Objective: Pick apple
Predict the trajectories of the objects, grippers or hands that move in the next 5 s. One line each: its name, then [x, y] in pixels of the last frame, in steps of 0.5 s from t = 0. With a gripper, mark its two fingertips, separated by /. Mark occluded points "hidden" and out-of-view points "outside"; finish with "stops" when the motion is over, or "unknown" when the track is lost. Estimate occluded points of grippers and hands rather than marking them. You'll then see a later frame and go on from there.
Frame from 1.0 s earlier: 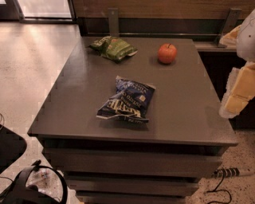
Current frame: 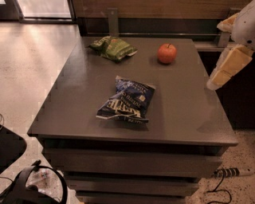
robot gripper: [210, 86]/[218, 26] [198, 78]/[210, 28] [185, 70]/[202, 30] [175, 65]/[196, 33] [171, 65]/[193, 39] [168, 63]/[190, 38] [165, 63]/[187, 40] [161, 63]/[183, 42] [158, 61]/[176, 45] [158, 60]/[168, 48] [158, 59]/[165, 48]

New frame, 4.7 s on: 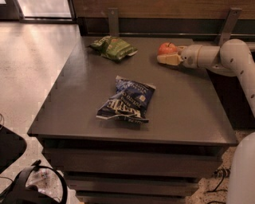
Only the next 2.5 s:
red apple: [168, 52] [167, 52] [165, 52] [168, 45] [172, 36] [174, 30]
robot gripper: [158, 59]/[166, 48] [157, 59]/[164, 48] [157, 59]/[163, 48] [159, 52]/[166, 41] [162, 44]/[169, 32] [164, 38]/[171, 26]

